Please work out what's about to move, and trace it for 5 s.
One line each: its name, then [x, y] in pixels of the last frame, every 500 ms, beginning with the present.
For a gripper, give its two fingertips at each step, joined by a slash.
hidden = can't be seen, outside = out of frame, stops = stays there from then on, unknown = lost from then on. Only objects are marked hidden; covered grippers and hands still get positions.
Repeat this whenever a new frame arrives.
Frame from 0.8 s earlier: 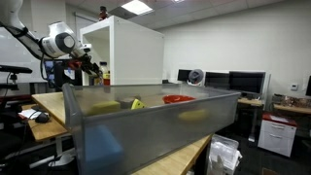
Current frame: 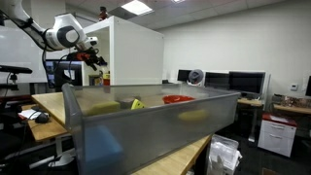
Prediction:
gripper: [105, 71]/[96, 70] [102, 72]/[97, 72] [98, 72]/[97, 72] [86, 74]/[86, 74] [84, 75]/[84, 75] [88, 72]/[87, 72] [80, 71]/[80, 71] [72, 65]/[72, 65] [68, 64]/[67, 64] [71, 64]/[65, 64] [73, 63]/[64, 63]

